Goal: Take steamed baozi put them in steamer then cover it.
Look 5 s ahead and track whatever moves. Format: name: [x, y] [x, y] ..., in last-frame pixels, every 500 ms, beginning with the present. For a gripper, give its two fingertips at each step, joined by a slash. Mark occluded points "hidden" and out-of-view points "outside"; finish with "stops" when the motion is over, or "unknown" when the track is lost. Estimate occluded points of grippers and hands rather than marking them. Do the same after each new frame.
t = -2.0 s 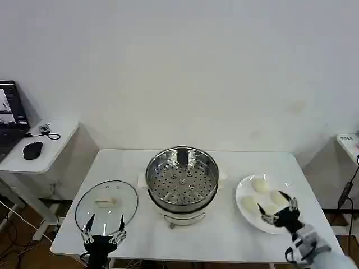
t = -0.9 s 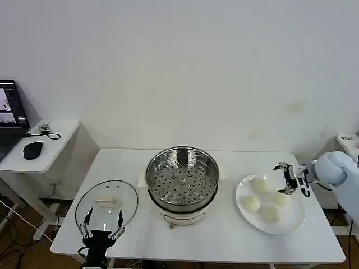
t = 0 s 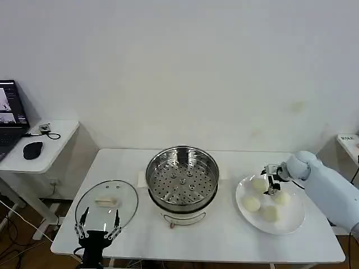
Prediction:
white baozi: [260, 185] [260, 185] [263, 175] [244, 153] [206, 148] [185, 159] [179, 161] [179, 163] stops
robot's left gripper: [92, 206]/[117, 208] [91, 206]/[116, 208] [90, 207]/[115, 209] [88, 207]/[113, 208] [92, 208]/[116, 206] [91, 208]/[114, 206] [90, 208]/[113, 206] [90, 207]/[114, 205] [92, 204]/[115, 202] [98, 197]/[121, 197] [102, 194]/[125, 195]
robot's right gripper: [261, 194]/[259, 178] [261, 192]/[259, 181] [265, 179]/[263, 167] [232, 152]/[228, 139] [198, 161]/[190, 149] [186, 167]/[176, 158] [184, 167]/[174, 161] [188, 168]/[172, 162] [197, 153]/[181, 142] [254, 170]/[242, 153] [277, 207]/[268, 188]

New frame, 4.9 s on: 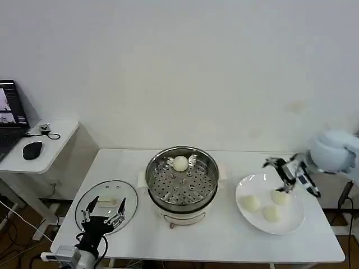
white baozi: [250, 203] [250, 203] [250, 203] [250, 203] [250, 196] [248, 171] [216, 159] [182, 166] [169, 174] [165, 178] [165, 179]
robot's left gripper: [101, 194]/[124, 195] [101, 196]/[124, 198] [100, 199]/[123, 201] [100, 200]/[123, 202] [101, 201]/[124, 202] [102, 198]/[125, 199] [95, 195]/[118, 196] [86, 193]/[110, 194] stops
robot's right gripper: [277, 201]/[267, 182] [269, 215]/[261, 197] [257, 214]/[251, 196] [251, 211]/[247, 198] [255, 205]/[251, 191] [247, 175]/[243, 160] [207, 167]/[202, 152] [174, 178]/[172, 163] [165, 185]/[163, 171] [163, 189]/[161, 171] [181, 172]/[178, 154]

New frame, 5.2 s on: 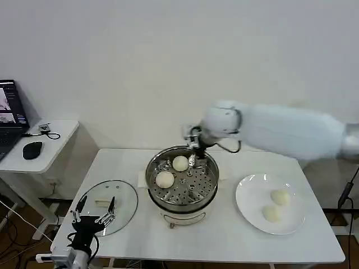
white baozi: [271, 214] [271, 214] [271, 214] [271, 214] [271, 214] [272, 213] [274, 210] [270, 191] [244, 165] [212, 164] [182, 180]
robot's left gripper: [89, 194]/[113, 195] [95, 196]/[118, 197] [96, 199]/[120, 200] [96, 202]/[119, 203] [95, 203]/[118, 204] [95, 203]/[119, 204] [95, 202]/[119, 203] [95, 200]/[118, 201] [92, 197]/[116, 199] [84, 199]/[108, 200] [81, 200]/[106, 200]
robot's right gripper: [201, 166]/[197, 147] [259, 181]/[253, 161] [284, 208]/[278, 188] [281, 221]/[275, 202] [276, 223]/[271, 204] [274, 223]/[269, 207] [274, 220]/[271, 206] [272, 197]/[268, 183] [242, 166]/[237, 152] [201, 171]/[193, 157] [186, 191]/[176, 180]

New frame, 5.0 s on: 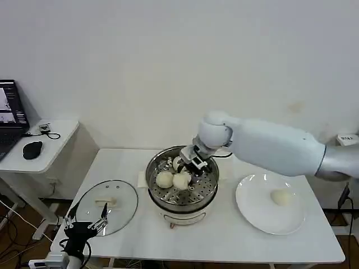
white baozi: [182, 180] [183, 189] [183, 195] stops
white baozi: [280, 197] [280, 197] [280, 197] [280, 197] [280, 197] [280, 197] [280, 197] [280, 197] [280, 196] [282, 191] [269, 174]
robot's left gripper: [81, 200]/[106, 200] [81, 201]/[105, 201] [81, 199]/[106, 200] [83, 196]/[107, 197] [88, 193]/[112, 195] [89, 195]/[112, 197] [87, 196]/[111, 197] stops
robot's right gripper: [186, 191]/[176, 180] [188, 201]/[177, 190] [190, 203]/[175, 189] [203, 173]/[193, 155] [261, 174]/[255, 155] [286, 196]/[282, 177] [288, 203]/[285, 185] [281, 206]/[278, 189] [278, 205]/[276, 192] [281, 201]/[279, 189] [268, 182]/[266, 169]

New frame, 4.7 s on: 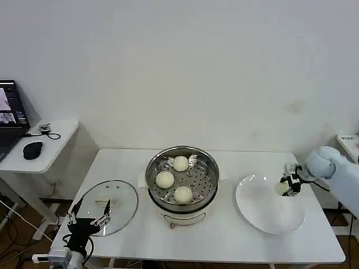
white baozi: [283, 188] [260, 165] [214, 154] [196, 165] [197, 171] [198, 176] stops
robot's left gripper: [85, 196]/[109, 197] [85, 194]/[109, 196] [83, 192]/[107, 193] [81, 192]/[105, 193] [81, 193]/[105, 193] [81, 193]/[105, 194] [83, 193]/[107, 194] [83, 193]/[107, 195] [77, 200]/[99, 208] [89, 199]/[102, 211] [98, 196]/[106, 208]
robot's right gripper: [281, 196]/[278, 184] [254, 172]/[251, 159] [208, 163]/[207, 149] [194, 176]/[193, 163] [194, 183]/[193, 170] [195, 182]/[194, 164] [190, 165]/[192, 146] [184, 139]/[198, 121] [253, 158]/[274, 152] [272, 182]/[295, 178] [278, 192]/[302, 189]

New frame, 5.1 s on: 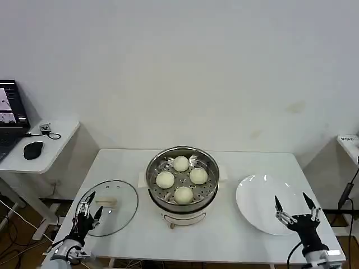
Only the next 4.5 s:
glass lid with cream handle: [107, 208] [107, 208] [108, 206] [106, 201] [98, 195] [99, 184] [106, 169] [134, 165] [161, 168] [180, 170]
robot's left gripper: [99, 194]/[106, 207] [101, 190]/[106, 202] [109, 189]/[109, 189] [111, 190]/[111, 190] [107, 186]/[107, 186] [89, 172]/[89, 172] [102, 153]/[102, 153] [136, 148]/[136, 148] [172, 153]/[172, 153] [187, 156]/[187, 156]
robot's right gripper: [278, 193]/[302, 191] [276, 199]/[300, 196] [276, 201]/[300, 199] [277, 202]/[301, 200] [275, 202]/[299, 199] [273, 202]/[296, 199] [268, 205]/[291, 201] [265, 208]/[287, 204] [261, 211]/[283, 207] [259, 212]/[280, 207]

